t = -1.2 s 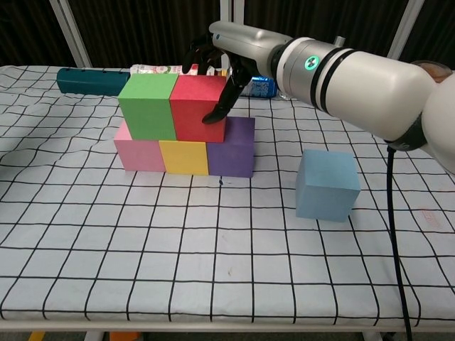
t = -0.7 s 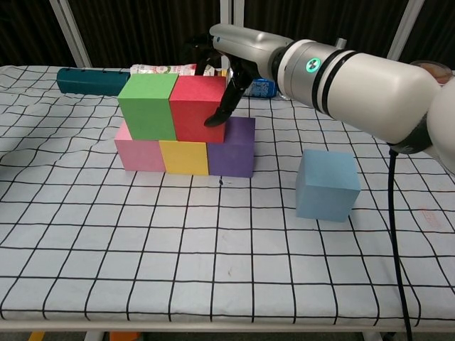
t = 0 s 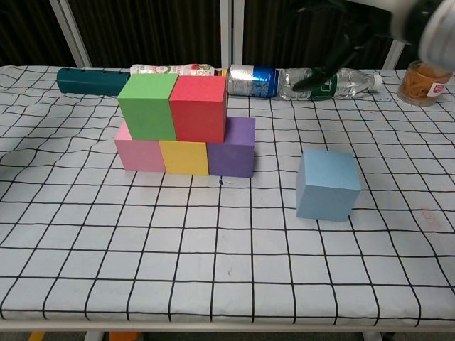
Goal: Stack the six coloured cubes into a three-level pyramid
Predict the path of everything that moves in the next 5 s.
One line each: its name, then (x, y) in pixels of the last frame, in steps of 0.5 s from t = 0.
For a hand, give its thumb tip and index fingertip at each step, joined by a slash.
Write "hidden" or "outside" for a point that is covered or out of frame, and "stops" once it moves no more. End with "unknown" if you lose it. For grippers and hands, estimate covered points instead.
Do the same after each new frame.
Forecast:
light blue cube: (327, 185) (327, 185) (324, 183) (324, 176) (336, 101) (243, 37) (177, 52) (168, 52) (160, 55) stops
right robot hand: (294, 89)/(282, 28) (372, 168)/(345, 78) (343, 197)/(323, 113) (333, 187)/(314, 125) (348, 107)/(324, 58) (252, 38)/(233, 1) (183, 50)/(166, 14) (173, 51)/(157, 14) (162, 55)/(150, 17) stops

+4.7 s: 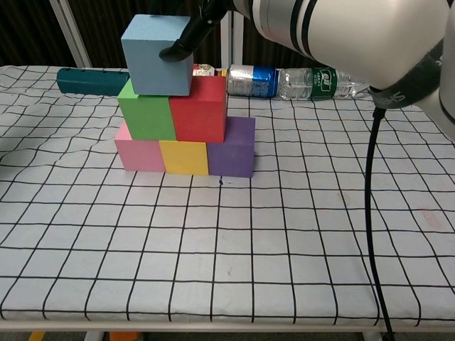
right robot hand: (160, 55)/(151, 16) (162, 55)/(154, 18) (163, 59)/(158, 21) (164, 60)/(160, 23) (163, 58)/(160, 22) (161, 53)/(160, 21) (159, 52)/(159, 18) (159, 51)/(159, 17) (160, 55)/(161, 19) (161, 59)/(165, 21) (162, 66)/(164, 10)

